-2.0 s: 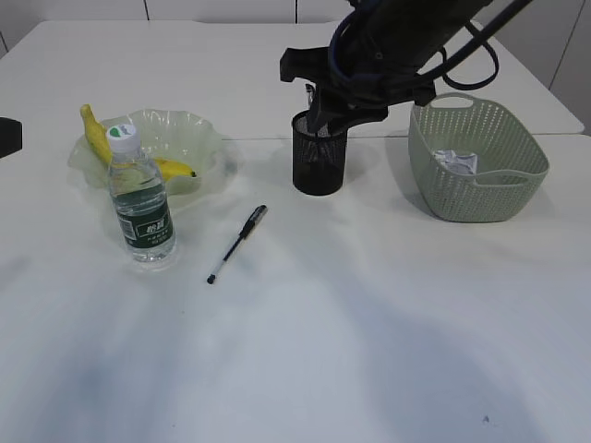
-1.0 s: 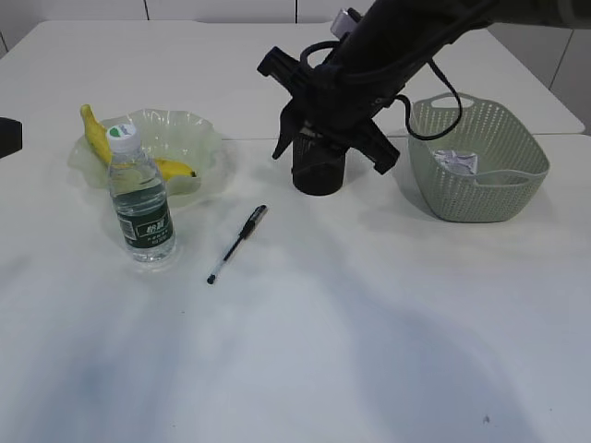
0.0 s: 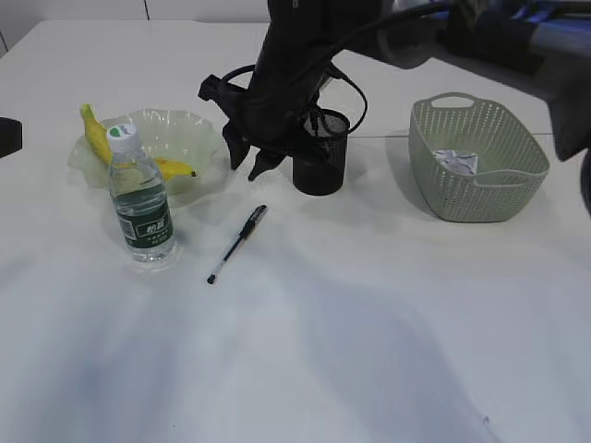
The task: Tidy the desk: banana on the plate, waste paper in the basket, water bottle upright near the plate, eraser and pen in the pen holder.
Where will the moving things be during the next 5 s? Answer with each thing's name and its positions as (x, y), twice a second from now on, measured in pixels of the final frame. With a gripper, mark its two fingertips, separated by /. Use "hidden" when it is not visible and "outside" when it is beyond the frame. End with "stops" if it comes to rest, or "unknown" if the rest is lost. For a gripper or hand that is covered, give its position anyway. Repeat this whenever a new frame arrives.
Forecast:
robot's left gripper: outside/(8, 134) outside/(8, 134) outside/(4, 132) outside/(3, 131) outside/(2, 131) outside outside outside outside outside outside
robot's right gripper: (238, 164)/(253, 173) (222, 220)/(243, 231) (228, 232)/(250, 244) (228, 235)/(249, 248) (223, 229)/(243, 241) (232, 238)/(252, 249) (231, 239)/(252, 250) (233, 242)/(251, 251) (237, 243)/(249, 249) (243, 245)/(246, 246) (244, 243)/(247, 244)

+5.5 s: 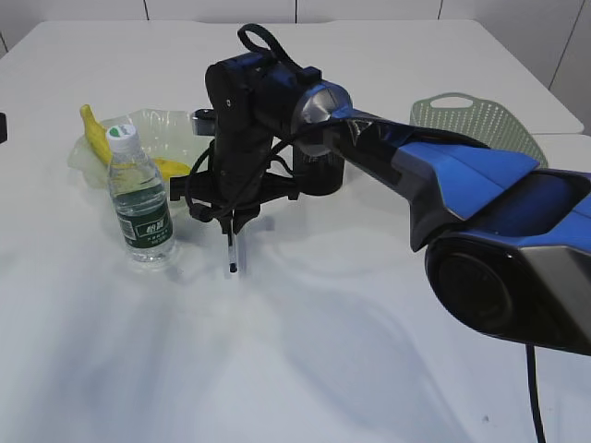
black capped pen with clear barrel: (230, 232) (228, 215) (237, 192) (255, 164) (310, 139) (386, 101) (399, 114) (400, 109) (394, 106) (376, 83) (358, 61)
robot's right gripper: (229, 227)/(232, 227) (226, 211)/(229, 211) (219, 202)/(221, 201) (254, 159)/(257, 158) (312, 136)/(315, 135) (385, 100)/(388, 99) (399, 112)/(402, 111) (398, 102)/(401, 102) (390, 103)/(393, 102) (368, 81)/(370, 80) (353, 32)/(356, 31)

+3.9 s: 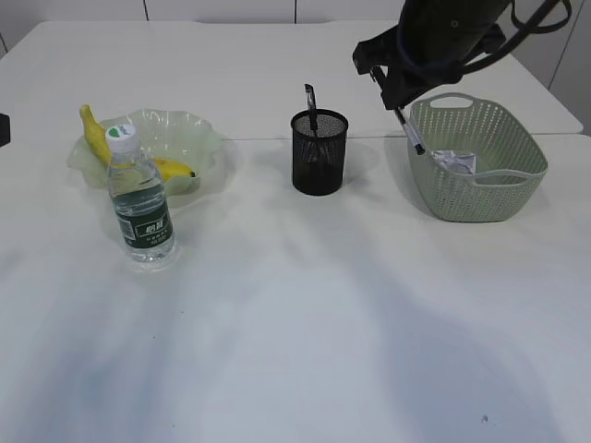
black capped pen with clear barrel: (397, 110) (379, 87) (361, 64) (343, 42) (339, 52) (336, 63) (333, 73) (328, 80) (321, 105) (312, 138) (313, 138)
robot's right gripper: (391, 101)/(394, 100) (370, 92)/(373, 91) (356, 31)/(359, 30) (343, 36)/(345, 35) (328, 51)/(331, 50) (336, 65)/(338, 65) (330, 83)/(332, 83) (328, 93)/(330, 92) (324, 95)/(329, 94) (323, 96)/(329, 94) (338, 107)/(344, 105)

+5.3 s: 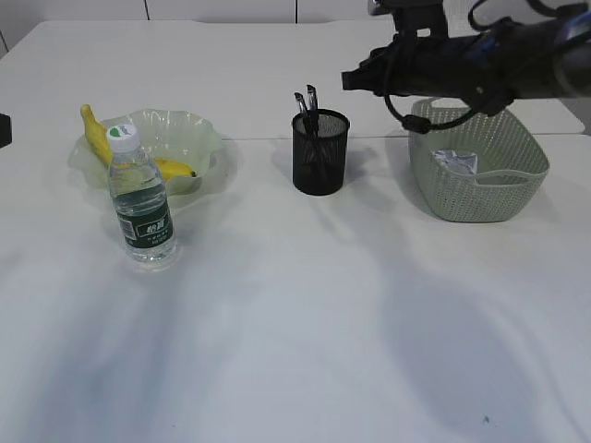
robot's right gripper: (366, 71)/(373, 70) (419, 63)/(428, 62) (402, 117)/(411, 117) (462, 105)/(472, 103) (549, 155)/(560, 155) outside outside outside stops

